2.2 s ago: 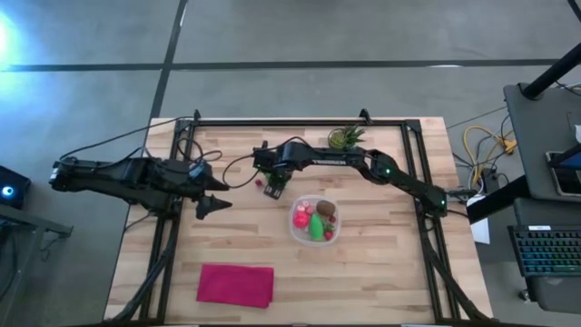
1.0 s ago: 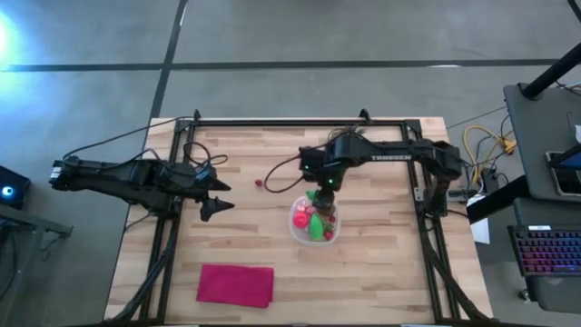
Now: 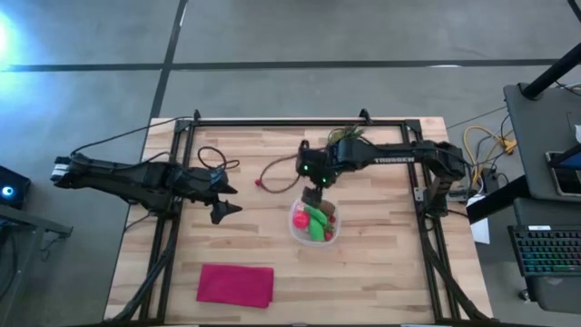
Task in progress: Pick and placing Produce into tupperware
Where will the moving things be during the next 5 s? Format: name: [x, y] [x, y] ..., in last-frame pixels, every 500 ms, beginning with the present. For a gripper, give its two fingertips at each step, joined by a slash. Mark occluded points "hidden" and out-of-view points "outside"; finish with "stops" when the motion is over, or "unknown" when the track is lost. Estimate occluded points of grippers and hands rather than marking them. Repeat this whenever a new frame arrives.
robot's left gripper: [238, 192]/[242, 207] [247, 194]/[251, 210] [250, 189]/[255, 204] [241, 185]/[247, 200] [247, 180]/[245, 200] [253, 170]/[252, 188] [261, 174]/[257, 191] [261, 176]/[258, 189] [261, 178]/[258, 188] stops
robot's right gripper: [307, 195]/[313, 181] [301, 173]/[308, 162] [302, 162]/[310, 150] [304, 159]/[311, 148] [316, 161]/[324, 150] [340, 136]/[350, 126] [344, 141]/[355, 131] [344, 146]/[355, 135] [348, 140]/[359, 130] stops

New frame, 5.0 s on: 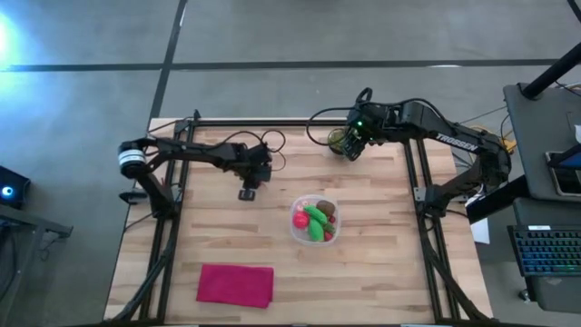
dark red toy cherry: [260, 183] [279, 191] [298, 210] [302, 229] [302, 233] stops
robot's left gripper: [261, 180]/[260, 184] [280, 187]/[280, 190] [300, 206]/[300, 210] [307, 204]/[310, 213] [302, 182]/[306, 193] [267, 174]/[265, 185] [248, 187]/[243, 199] [227, 187]/[219, 199] [222, 186]/[216, 200] [217, 185]/[211, 200] [222, 188]/[216, 203]
robot's right gripper: [349, 139]/[360, 129] [350, 140]/[361, 131] [348, 149]/[359, 139] [355, 148]/[366, 136] [368, 142]/[377, 130] [392, 151]/[399, 139] [392, 175]/[391, 163] [401, 172]/[401, 161] [415, 178]/[411, 164] [398, 191]/[391, 177] [388, 196]/[381, 182]

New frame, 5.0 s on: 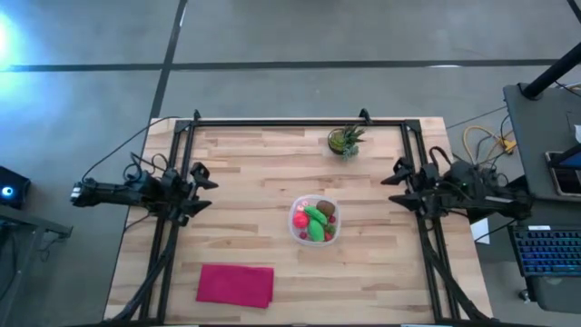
robot's left gripper: [222, 188]/[216, 203] [222, 188]/[216, 202] [222, 188]/[216, 202] [222, 188]/[216, 203] [222, 188]/[216, 203] [222, 188]/[216, 203] [222, 188]/[216, 203] [222, 166]/[225, 180] [232, 191]/[231, 205] stops
robot's right gripper: [388, 196]/[381, 182] [375, 204]/[370, 190] [368, 197]/[366, 184] [365, 189]/[366, 177] stops

